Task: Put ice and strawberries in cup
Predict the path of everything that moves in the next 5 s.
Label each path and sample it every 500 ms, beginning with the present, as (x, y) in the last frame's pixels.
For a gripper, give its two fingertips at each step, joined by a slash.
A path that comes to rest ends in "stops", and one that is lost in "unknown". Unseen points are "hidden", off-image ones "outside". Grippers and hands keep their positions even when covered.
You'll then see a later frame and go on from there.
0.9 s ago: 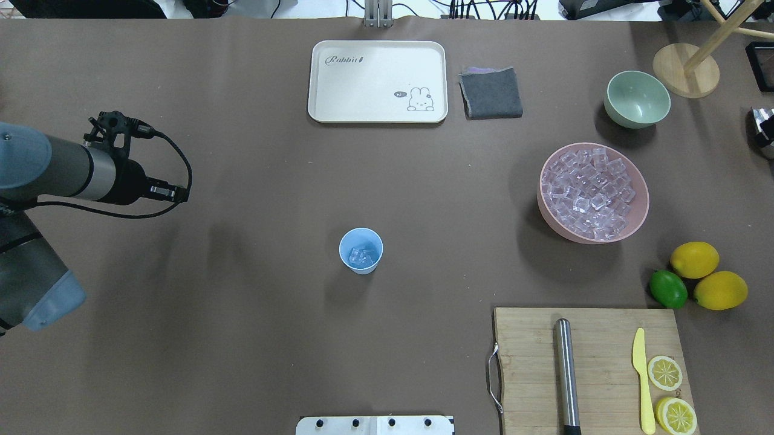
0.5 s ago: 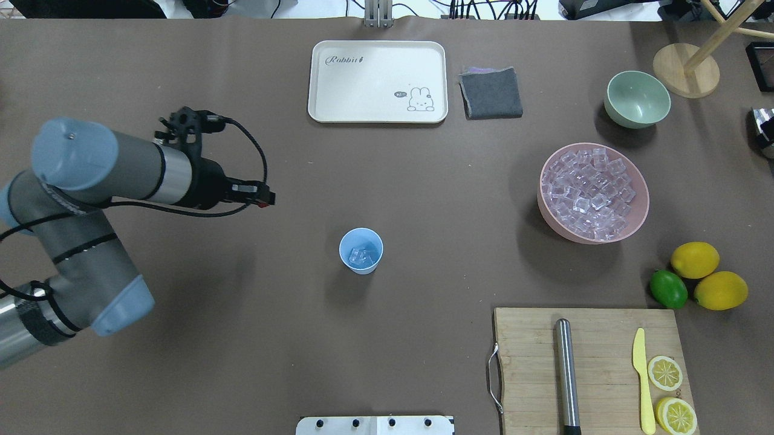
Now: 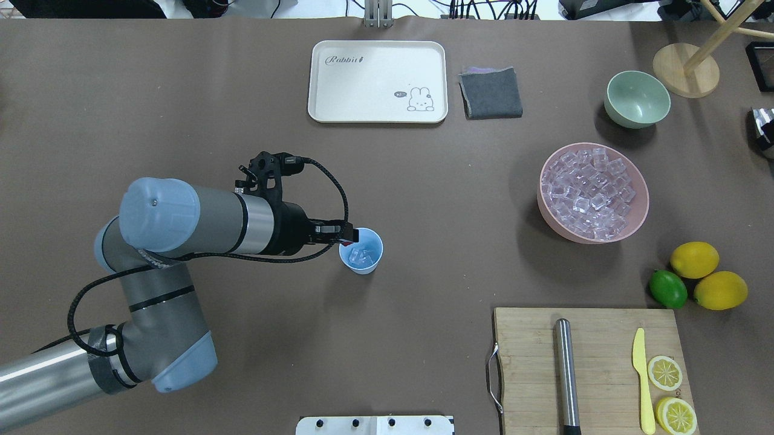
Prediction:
red strawberry: (348, 239) (364, 245) (369, 255) stops
robot's left gripper: (346, 237)/(360, 237) (355, 238)/(369, 237) (336, 238)/(375, 236) (306, 215)/(346, 212) (209, 165)/(250, 171) (47, 117)/(88, 134) outside outside outside outside outside
robot's right gripper: (763, 145)/outside (763, 146)/outside (766, 148)/outside outside outside outside outside outside outside outside outside

